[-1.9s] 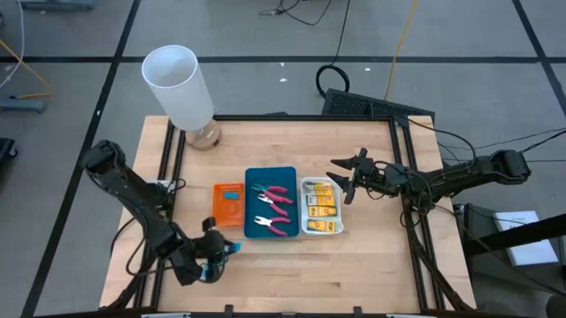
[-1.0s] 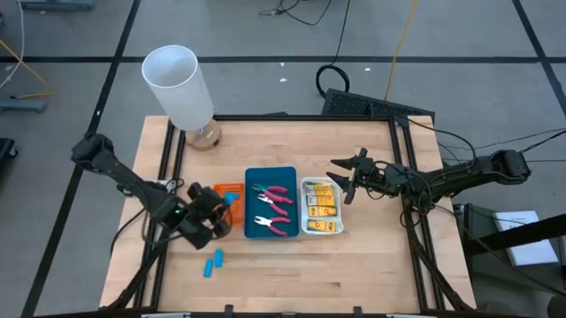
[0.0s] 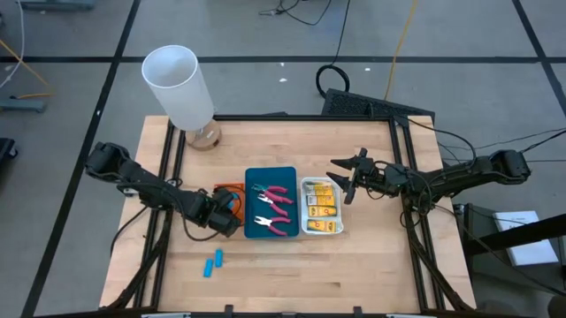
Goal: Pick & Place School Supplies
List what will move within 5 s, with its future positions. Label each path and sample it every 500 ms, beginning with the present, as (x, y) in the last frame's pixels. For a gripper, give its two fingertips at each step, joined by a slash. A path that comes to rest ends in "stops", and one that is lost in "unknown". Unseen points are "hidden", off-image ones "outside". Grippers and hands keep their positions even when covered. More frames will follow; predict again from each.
robot's left gripper: (224, 206)/(228, 210) (222, 206)/(228, 212) (221, 213)/(228, 222) (225, 213)/(231, 224) (220, 254)/(224, 263) (208, 264)/(213, 270) (205, 267)/(212, 270) (202, 265)/(210, 270) (194, 265)/(204, 272) (189, 268)/(201, 274) (193, 271)/(201, 275)

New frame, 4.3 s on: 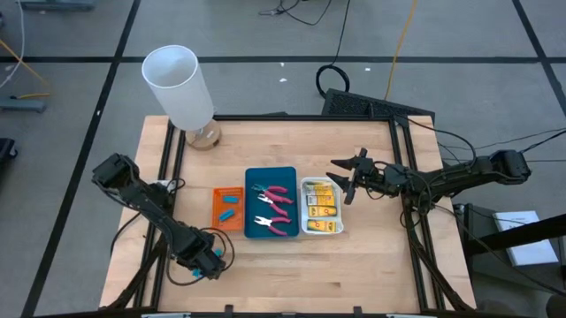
small blue cylinder: (200, 268) hidden hidden hidden (222, 223) (228, 209) (233, 203) (237, 202) hidden (236, 208) (236, 208)
robot's left gripper: (191, 266)/(202, 272) (192, 270)/(203, 276) (198, 269)/(202, 272) (202, 259)/(205, 262) (213, 241)/(216, 243) (226, 215)/(230, 217) (230, 200)/(233, 202) (230, 207)/(234, 209) (227, 206)/(237, 214) (224, 227)/(233, 236) (217, 262)/(224, 272)

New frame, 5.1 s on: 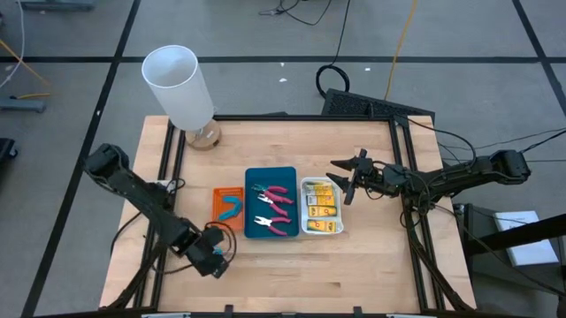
small blue cylinder: (218, 258) hidden hidden hidden (226, 250) (227, 237) (231, 221) (233, 212) hidden hidden (231, 223)
robot's left gripper: (211, 259)/(220, 268) (206, 260)/(219, 265) (209, 259)/(222, 263) (210, 260)/(217, 263) (213, 256)/(217, 259) (226, 241)/(229, 243) (226, 217)/(229, 220) (232, 218)/(236, 220) (234, 220)/(238, 223) (231, 219)/(240, 227) (235, 203)/(244, 215)

